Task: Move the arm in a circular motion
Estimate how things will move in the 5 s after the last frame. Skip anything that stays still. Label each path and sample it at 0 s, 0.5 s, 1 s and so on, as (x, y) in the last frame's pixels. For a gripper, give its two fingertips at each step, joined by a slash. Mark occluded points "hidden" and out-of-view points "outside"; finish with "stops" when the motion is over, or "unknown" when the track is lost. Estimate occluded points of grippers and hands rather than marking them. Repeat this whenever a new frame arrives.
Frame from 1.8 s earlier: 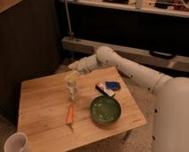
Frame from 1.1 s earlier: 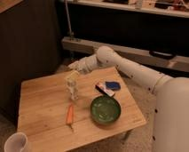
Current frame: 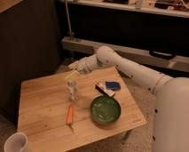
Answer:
robot's right gripper: (65, 78)/(69, 66) (62, 77)/(65, 63) (60, 65)/(61, 48) (72, 56)/(74, 40) (97, 61)/(102, 46) (111, 74)/(116, 60) (102, 91)/(107, 74) (80, 108)/(83, 87) (53, 105)/(51, 84) (39, 85)/(37, 67) (46, 64)/(47, 48)

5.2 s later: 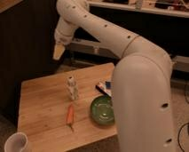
robot's right gripper: (56, 58)/(58, 44) (80, 56)/(84, 42) (101, 64)/(107, 50) (113, 83)/(118, 67) (98, 101)/(101, 81) (67, 107)/(66, 86) (45, 97)/(41, 78) (39, 76)/(37, 59) (55, 59)/(56, 45) (79, 58)/(83, 44) (98, 69)/(103, 55)

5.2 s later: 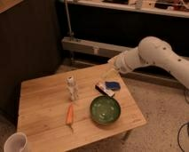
robot's right gripper: (103, 77)/(109, 62) (98, 95)/(103, 76) (71, 101)/(74, 81) (44, 99)/(44, 79) (39, 79)/(40, 61) (54, 64)/(57, 48) (80, 57)/(85, 44) (100, 60)/(108, 47) (117, 70)/(124, 56) (117, 85)/(125, 70) (104, 94)/(109, 77)

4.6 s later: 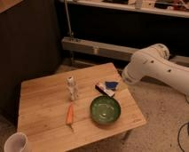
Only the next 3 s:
robot's right gripper: (117, 89)/(124, 73) (100, 95)/(104, 77) (71, 106)/(70, 86) (43, 108)/(41, 88) (39, 96)/(37, 76) (48, 77)/(47, 59) (51, 73)/(51, 56)

